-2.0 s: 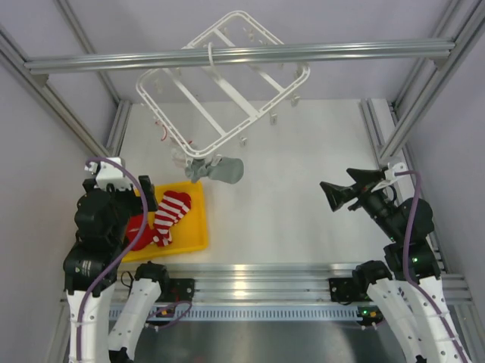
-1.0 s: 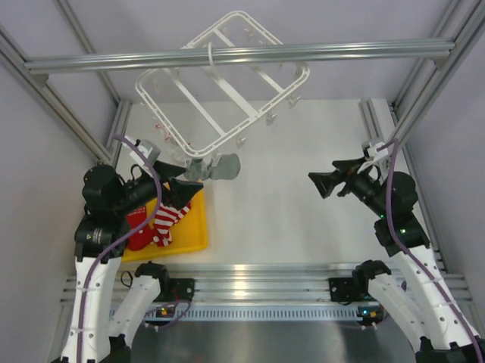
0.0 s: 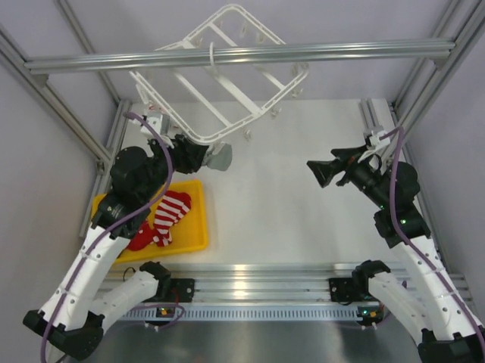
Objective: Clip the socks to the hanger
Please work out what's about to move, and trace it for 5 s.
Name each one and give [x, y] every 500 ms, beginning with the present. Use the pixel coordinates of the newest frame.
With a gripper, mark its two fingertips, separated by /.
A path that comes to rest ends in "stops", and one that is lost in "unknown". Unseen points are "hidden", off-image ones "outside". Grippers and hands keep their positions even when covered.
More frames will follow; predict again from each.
white clip hanger: [221, 77] [226, 85] [230, 81] [234, 85] [236, 86] [239, 87] stops
robot's left gripper: [193, 140]/[206, 143] [159, 146]/[176, 149] [200, 171]/[211, 182] [200, 145]/[217, 156] [200, 138]/[218, 149] [209, 140]/[225, 153] [194, 158]/[211, 172] [210, 166]/[222, 181] [212, 143]/[231, 157] [211, 138]/[234, 149] [218, 139]/[228, 144]
robot's right gripper: [308, 161]/[331, 150] [304, 163]/[326, 151] [283, 161]/[300, 144] [269, 153]/[286, 134] [263, 148]/[280, 129] [258, 147]/[274, 130] [266, 135]/[271, 131] [262, 137]/[264, 135] [260, 139]/[262, 136] stops

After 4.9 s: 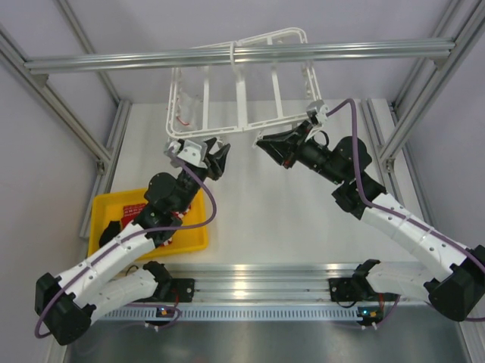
robot's left gripper: [217, 138]/[229, 144] [229, 148]/[233, 151] [233, 149]/[237, 152] [234, 149]/[238, 153] [235, 149]/[239, 153] [236, 150]/[239, 154] [234, 151]/[238, 154] [214, 160]/[224, 173] [168, 202]/[178, 215] [156, 230]/[164, 241] [158, 219]/[165, 230]
robot's right gripper: [258, 140]/[260, 138] [260, 143]/[268, 135] [252, 160]/[261, 147] [232, 152]/[247, 143] [229, 143]/[242, 136] [227, 147]/[240, 139] [236, 142]/[237, 142] [238, 140]/[238, 140] stops

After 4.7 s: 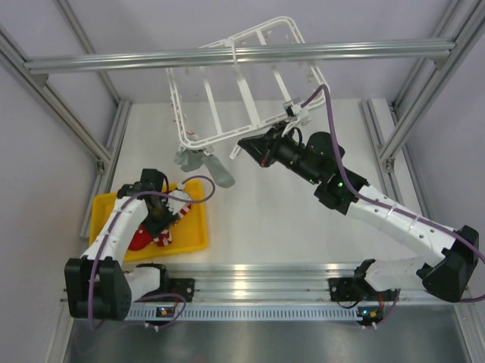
red and white striped sock: [167, 220] [169, 219] [170, 217] [170, 213] [170, 209] [173, 211] [173, 211] [175, 209] [181, 206] [186, 202] [220, 206]
robot's left gripper: [149, 226]/[157, 236] [162, 223]/[168, 234] [170, 208]/[170, 208] [167, 198]/[167, 198] [158, 196]/[167, 198] [162, 205]/[162, 219] [172, 212]/[168, 224] [176, 209]/[172, 220] [176, 216]/[176, 216] [186, 205]/[186, 205] [216, 209]/[216, 209]

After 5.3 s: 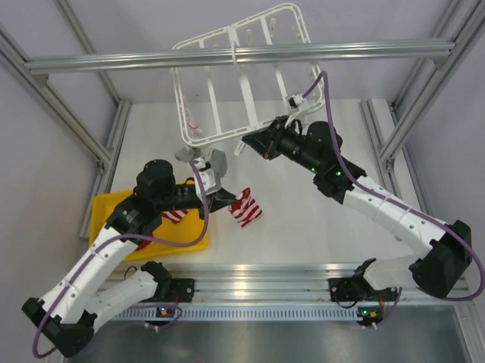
red and white striped sock: [246, 208] [228, 179] [232, 178] [235, 177] [238, 176] [238, 174] [237, 171] [232, 169] [221, 168] [218, 170] [218, 173]
robot's left gripper: [238, 199]/[238, 199] [233, 171]/[233, 171] [233, 167]/[233, 167] [235, 163]/[235, 163] [238, 162]/[238, 162] [239, 158]/[239, 158] [238, 155]/[238, 155] [233, 154]/[233, 154] [220, 154]/[220, 154] [218, 158]/[218, 158] [217, 161]/[217, 161]
robot's right gripper: [245, 136]/[245, 136] [248, 136]/[249, 135] [248, 135]/[249, 135] [248, 135]/[249, 135] [247, 136]/[248, 136] [245, 137]/[246, 137] [241, 138]/[248, 136] [240, 143]/[255, 136] [262, 156]/[275, 146] [259, 148]/[272, 139] [260, 134]/[262, 133]

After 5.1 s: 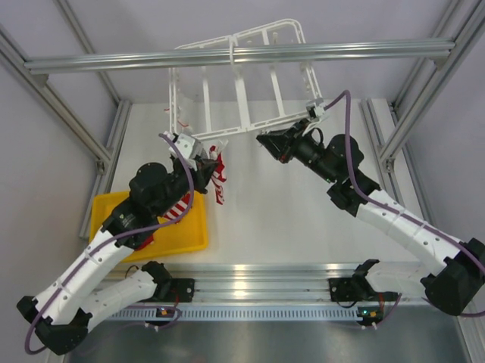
white clip hanger: [242, 82] [236, 86] [235, 89] [236, 85] [233, 85] [231, 85] [228, 83] [228, 82] [229, 82] [226, 83] [223, 84]
red and white striped sock: [217, 174] [231, 163] [218, 174] [224, 169] [221, 170] [226, 166] [221, 166] [218, 171] [218, 167] [217, 167] [216, 170]
robot's left gripper: [217, 162]/[217, 162] [229, 167]/[236, 178] [244, 150]/[250, 157] [249, 144]/[256, 151] [251, 143]/[253, 145] [253, 148]/[255, 149] [251, 149]/[252, 149] [252, 150]/[253, 150] [250, 153]/[254, 157] [241, 152]/[254, 165] [240, 143]/[253, 154]
robot's right gripper: [259, 135]/[261, 133] [254, 139]/[256, 138] [251, 138]/[253, 137] [249, 138]/[251, 137] [249, 139]/[251, 138] [250, 140]/[260, 134] [252, 145]/[259, 135] [251, 140]/[252, 137] [252, 137]/[252, 137] [252, 135]/[252, 135] [247, 138]/[248, 138]

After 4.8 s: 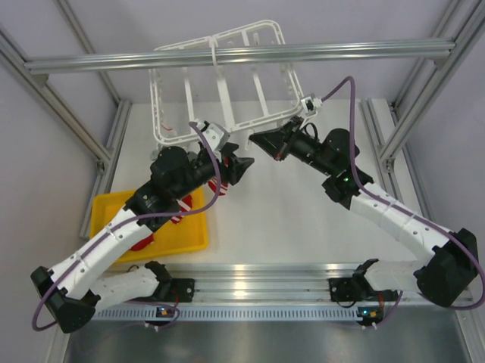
red and white striped sock: [218, 170] [213, 171] [216, 168] [212, 169] [210, 169] [210, 168] [208, 170] [207, 171] [208, 170] stops
robot's left gripper: [239, 146]/[253, 158] [244, 142]/[251, 148] [246, 144]/[249, 146] [248, 146]/[250, 148] [247, 147]/[250, 150] [243, 147]/[252, 155] [240, 148]/[252, 160] [244, 140]/[254, 150] [248, 139]/[251, 142] stops
robot's right gripper: [250, 136]/[250, 136] [247, 139]/[247, 138] [244, 142]/[253, 136] [244, 142]/[253, 138] [243, 140]/[249, 137] [244, 138]/[247, 137] [244, 138]/[246, 136] [243, 138]/[245, 136] [241, 142]/[248, 133] [248, 130]/[256, 127] [244, 134]/[252, 131]

